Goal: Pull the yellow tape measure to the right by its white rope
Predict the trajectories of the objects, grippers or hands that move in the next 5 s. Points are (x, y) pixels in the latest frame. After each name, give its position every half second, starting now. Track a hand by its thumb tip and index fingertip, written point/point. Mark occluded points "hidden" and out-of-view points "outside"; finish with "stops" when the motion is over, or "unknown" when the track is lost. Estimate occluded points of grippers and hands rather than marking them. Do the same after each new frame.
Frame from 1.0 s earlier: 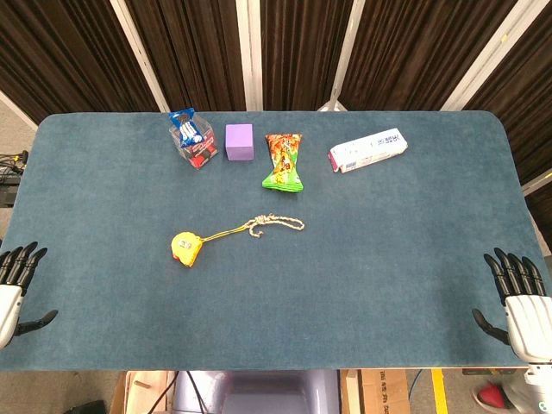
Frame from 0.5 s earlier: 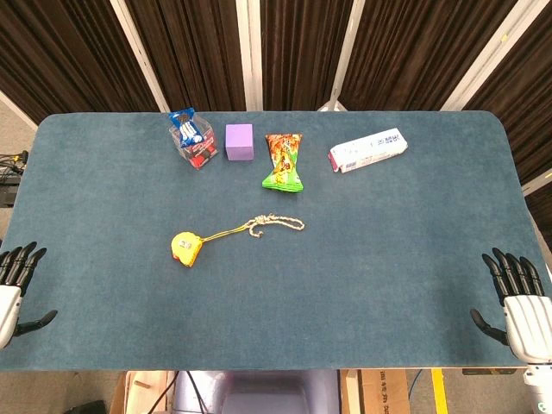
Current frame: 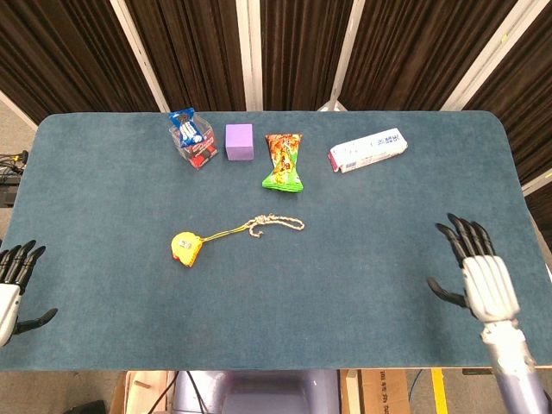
yellow tape measure with white rope: (189, 247) (189, 247) (189, 247) (189, 247) (189, 247) (189, 247) (189, 247) (189, 247) (190, 246) (200, 245) (238, 244)
right robot hand: (429, 279)/(436, 224) (365, 249)/(366, 217) (331, 235)/(331, 215) (315, 234)/(317, 218) (304, 232)/(305, 222) (298, 230)/(299, 224) (295, 230)/(297, 225) (295, 229)/(297, 224) (298, 228)/(301, 224) (316, 225)/(319, 221) (354, 224)/(358, 219)

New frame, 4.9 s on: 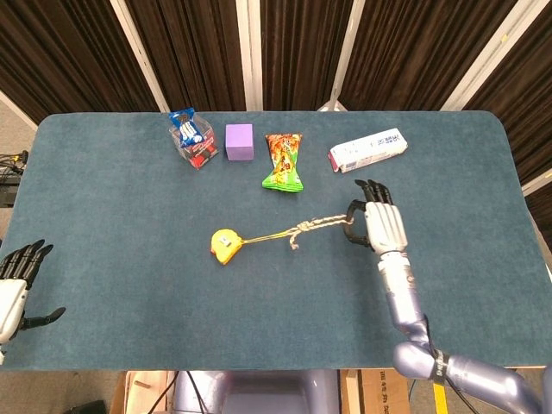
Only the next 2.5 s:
yellow tape measure with white rope: (229, 244) (273, 242) (333, 241) (372, 239) (397, 238) (398, 239)
right robot hand: (345, 224)/(348, 220) (392, 223)/(397, 217) (456, 215)/(461, 210) (499, 211)/(504, 206) (525, 209)/(532, 203) (526, 210)/(536, 203)

